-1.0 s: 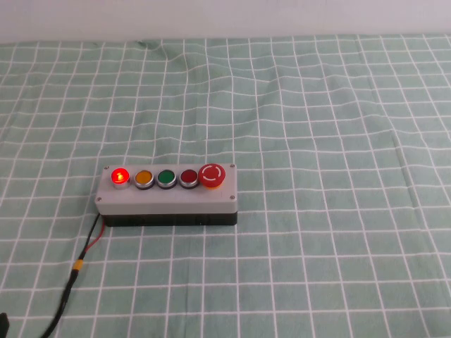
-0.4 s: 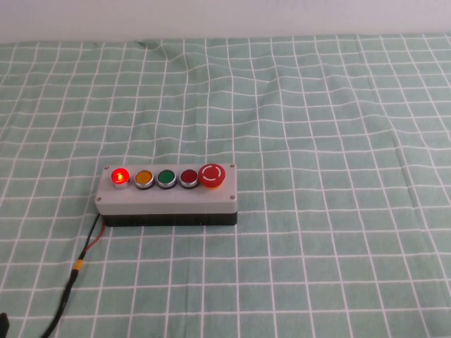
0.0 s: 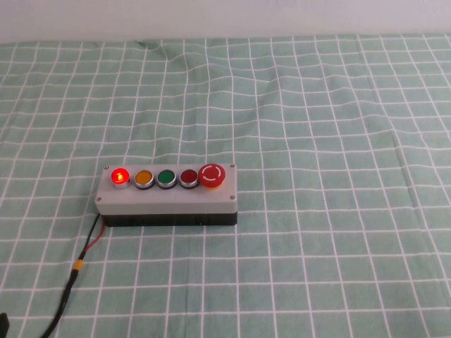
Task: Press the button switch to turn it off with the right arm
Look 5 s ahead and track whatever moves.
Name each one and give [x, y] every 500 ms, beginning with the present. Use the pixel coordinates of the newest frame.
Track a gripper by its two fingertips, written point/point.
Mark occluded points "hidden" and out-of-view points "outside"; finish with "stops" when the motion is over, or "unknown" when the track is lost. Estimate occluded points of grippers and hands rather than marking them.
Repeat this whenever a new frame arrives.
robot's right gripper: outside outside outside outside outside [245, 95]/[245, 95] [118, 124]/[118, 124] [119, 170]/[119, 170] [112, 57]/[112, 57] [238, 117]/[238, 117] [319, 206]/[319, 206]

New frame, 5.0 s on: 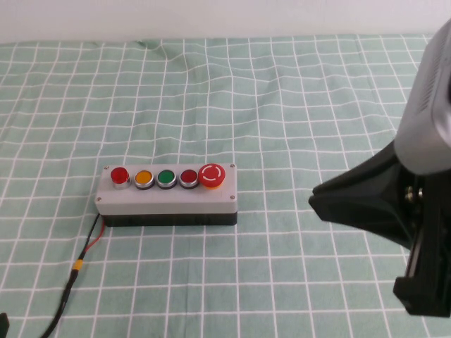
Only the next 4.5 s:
robot's right gripper: [319, 206]/[319, 206] [343, 214]/[343, 214] outside outside outside outside outside stops

